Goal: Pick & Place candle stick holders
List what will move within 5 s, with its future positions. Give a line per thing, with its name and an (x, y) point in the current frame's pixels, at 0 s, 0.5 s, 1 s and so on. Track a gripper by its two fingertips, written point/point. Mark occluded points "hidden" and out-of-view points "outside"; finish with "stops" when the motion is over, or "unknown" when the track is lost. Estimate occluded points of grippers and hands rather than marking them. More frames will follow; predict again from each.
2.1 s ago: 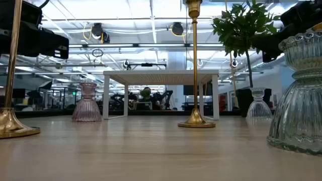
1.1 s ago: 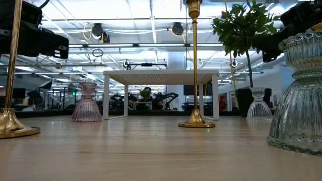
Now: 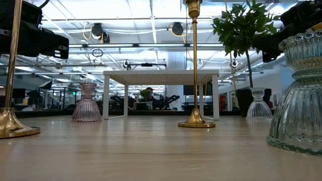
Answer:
robot's left gripper: (63, 41)/(60, 40) (63, 41)/(60, 40) (63, 41)/(60, 40) (63, 41)/(60, 40) (70, 36)/(68, 35) (78, 32)/(77, 31) (79, 22)/(77, 21) (85, 12)/(78, 4) (94, 14)/(88, 7) stops
robot's right gripper: (253, 48)/(253, 48) (253, 48)/(253, 48) (253, 48)/(253, 48) (253, 47)/(253, 47) (252, 38)/(252, 38) (250, 18)/(246, 22) (244, 15)/(236, 23) (221, 21)/(214, 29) (202, 38)/(196, 46) (188, 32)/(182, 41) (182, 41)/(182, 42)

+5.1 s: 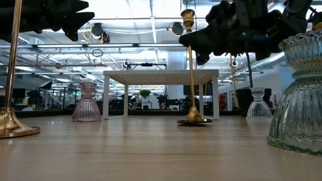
tall brass candlestick: (192, 67) (193, 60) (194, 53) (196, 45) (195, 46) stops
robot's left gripper: (94, 14)/(88, 5) (95, 16)/(90, 7) (96, 17)/(90, 8) (96, 17)/(91, 8) (96, 17)/(91, 8) (96, 17)/(91, 8) (96, 22)/(91, 14) (91, 25)/(82, 17) (77, 44)/(63, 35) (43, 39)/(14, 28) (35, 40)/outside
robot's right gripper: (182, 39)/(182, 40) outside (183, 7)/(183, 7) (191, 31)/(191, 31) (189, 30)/(190, 30) (189, 35)/(190, 35) (186, 38)/(190, 39) (190, 44)/(195, 45) (193, 40)/(198, 41) (194, 38)/(197, 40) (193, 37)/(197, 40)

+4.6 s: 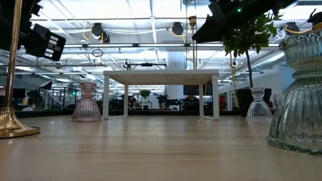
tall brass candlestick: (13, 59) (13, 59) (14, 59) (36, 34) (110, 11) (145, 9) (152, 20) (163, 37) (163, 46) stops
robot's left gripper: (41, 43)/(11, 33) (33, 38)/outside (34, 43)/(3, 35) outside outside outside (152, 14)/(152, 14) (168, 37)/(168, 36) (166, 48)/(166, 48) stops

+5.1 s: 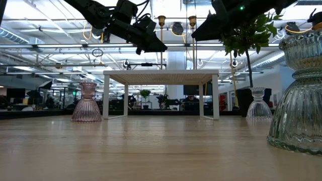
short brass candlestick: (318, 78) (318, 78) (318, 78) (318, 78) (318, 78) (318, 78) (318, 78) (313, 51) (267, 35) (218, 30) (184, 25)
robot's left gripper: (165, 50)/(166, 48) (163, 54)/(165, 52) (158, 55)/(160, 53) (148, 41)/(150, 39) (146, 30)/(147, 27) (146, 29)/(147, 26) (146, 29)/(147, 26) (146, 28)/(147, 25) (127, 3)/outside (116, 11)/(114, 6) (127, 11)/(124, 5)
robot's right gripper: (193, 35)/(196, 38) (206, 32)/(206, 35) (233, 18)/(227, 25) outside/(271, 6) outside/(297, 26) outside/(308, 53) outside/(320, 70) outside (266, 15)/(265, 16) (221, 16)/(221, 17) (187, 7)/(187, 8)

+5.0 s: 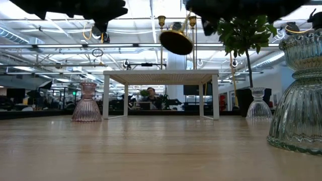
short brass candlestick: (184, 25) (167, 31) (166, 34) (166, 34) (166, 34) (167, 35) (153, 13) (141, 17) (138, 42) (138, 56) (137, 58)
robot's left gripper: (127, 11)/(124, 5) (142, 18)/(140, 12) (165, 31)/(164, 21) (170, 42)/(170, 35) (170, 38)/(170, 37) (171, 38)/(171, 37) (159, 8)/(159, 7) (143, 12)/(143, 11) (141, 45)/(141, 45) (141, 60)/(141, 60) (139, 66)/(140, 66)
robot's right gripper: (187, 7)/(187, 8) (167, 22)/(166, 22) (167, 25)/(166, 26) (167, 26)/(167, 27) (167, 26)/(167, 27) (170, 18)/(168, 25) (188, 11)/(183, 20) (193, 7)/(186, 17) (193, 8)/(186, 18) (194, 11)/(188, 21) (194, 11)/(188, 21)

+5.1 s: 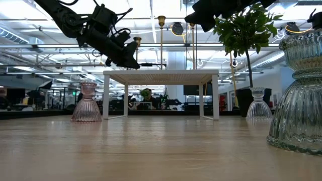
robot's left gripper: (138, 67)/(140, 67) (136, 70)/(137, 70) (136, 70)/(138, 70) (132, 65)/(137, 64) (115, 54)/(117, 52) (99, 51)/(99, 46) (92, 57)/(89, 53) (87, 71)/(84, 67) (85, 76)/(82, 72) (84, 83)/(81, 80) (85, 96)/(83, 94)

